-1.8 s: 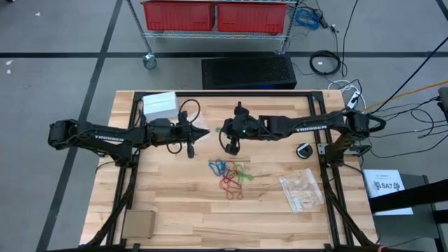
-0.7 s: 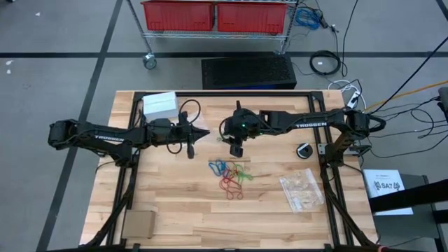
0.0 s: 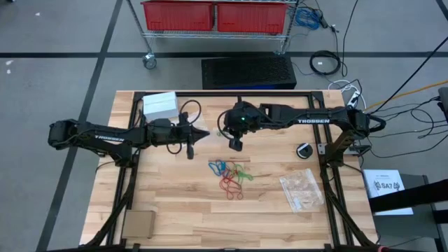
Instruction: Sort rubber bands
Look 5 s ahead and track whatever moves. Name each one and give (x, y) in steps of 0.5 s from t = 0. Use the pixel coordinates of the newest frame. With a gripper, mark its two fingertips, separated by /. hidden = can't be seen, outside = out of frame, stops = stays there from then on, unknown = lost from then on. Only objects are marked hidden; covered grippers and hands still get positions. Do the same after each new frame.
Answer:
green rubber band: (221, 134) (223, 134) (223, 135) (223, 135) (223, 134) (225, 137) (221, 141) (220, 144) (221, 144) stops
robot's right gripper: (224, 130)/(224, 130) (228, 128)/(228, 128) (219, 140)/(219, 135) (219, 132)/(219, 130) (223, 129)/(223, 129) (223, 136)/(223, 136) (223, 138)/(223, 133) (238, 137)/(239, 129) (242, 141)/(243, 133) (238, 137)/(238, 136) (236, 133)/(236, 133)

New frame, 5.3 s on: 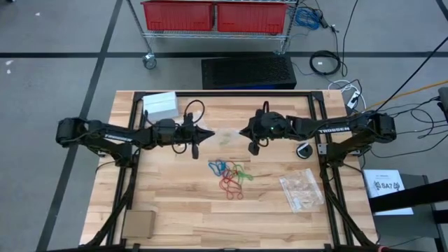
green rubber band: (245, 176) (245, 176) (245, 176) (245, 176) (245, 175) (244, 175) (244, 173) (244, 174) (245, 176) (241, 167) (232, 148)
robot's right gripper: (239, 132)/(239, 132) (238, 134)/(238, 133) (246, 165)/(247, 157) (241, 176)/(242, 169) (241, 175)/(242, 171) (240, 172)/(240, 172) (242, 170)/(242, 169) (248, 171)/(250, 164) (248, 178)/(250, 172) (249, 175)/(249, 175) (237, 156)/(237, 156)

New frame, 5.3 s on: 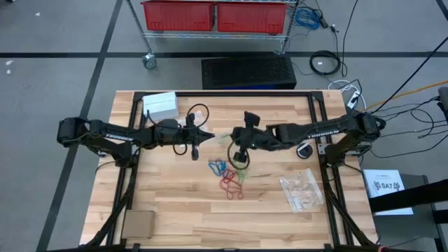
clear zip bag: (230, 139) (230, 139) (230, 139) (229, 139) (226, 138) (223, 137) stops
green rubber band: (225, 143) (224, 143) (224, 143) (224, 143) (221, 142) (218, 141) stops
robot's left gripper: (214, 135)/(214, 135) (214, 135)/(214, 135) (214, 135)/(214, 135) (214, 135)/(214, 135) (206, 131)/(206, 131) stops
robot's right gripper: (231, 135)/(231, 135) (229, 138)/(229, 138) (226, 136)/(227, 131) (235, 139)/(237, 132) (244, 141)/(247, 134) (238, 137)/(239, 133) (235, 134)/(235, 134) (252, 144)/(254, 137) (245, 177)/(247, 171) (245, 179)/(246, 174) (245, 174)/(246, 173)

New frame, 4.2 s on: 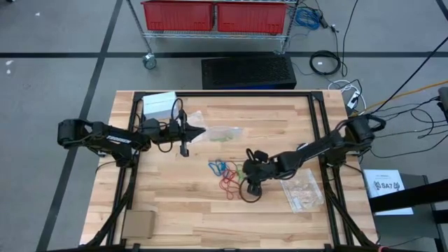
green rubber band: (241, 169) (241, 169) (241, 169) (241, 169) (241, 169) (241, 170) (242, 173) (229, 156) (218, 137) (216, 130) (218, 128)
robot's right gripper: (244, 179)/(246, 172) (246, 176)/(246, 174) (245, 175)/(246, 173) (244, 177)/(245, 173) (244, 176)/(245, 174) (244, 177)/(244, 174) (244, 177)/(244, 176) (227, 154)/(227, 154) (218, 137)/(218, 137) (217, 131)/(217, 131) (218, 130)/(218, 130)

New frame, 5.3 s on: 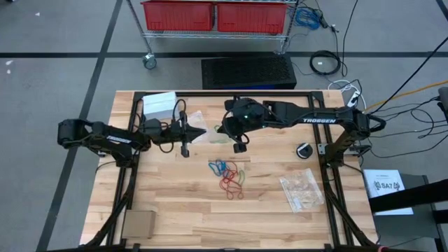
green rubber band: (218, 129) (218, 128) (218, 130) (217, 130) (219, 130) (220, 133) (222, 138) (223, 143) stops
robot's right gripper: (218, 132)/(218, 132) (218, 133)/(218, 133) (221, 130)/(221, 130) (220, 131)/(220, 131) (222, 128)/(222, 128) (223, 130)/(223, 130) (221, 132)/(221, 127) (222, 126)/(222, 117) (242, 140)/(242, 131) (243, 171)/(245, 165) (238, 175)/(241, 170)

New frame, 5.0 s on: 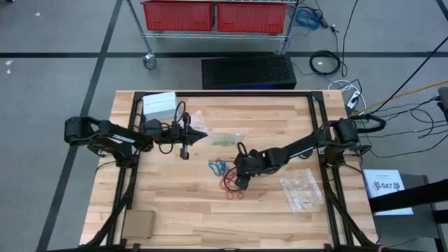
green rubber band: hidden hidden hidden hidden hidden hidden (237, 144) (227, 130) (224, 124) (223, 124) (222, 127)
red rubber band: (231, 169) (233, 164) (235, 162) stops
robot's right gripper: (238, 175)/(241, 170) (244, 169)/(244, 169) (243, 161)/(246, 155) (245, 160)/(251, 152) (246, 156)/(250, 152) (244, 152)/(244, 152) (236, 136)/(236, 136) (227, 120)/(227, 120) (226, 115)/(226, 115) (226, 118)/(226, 118) (224, 125)/(224, 125)

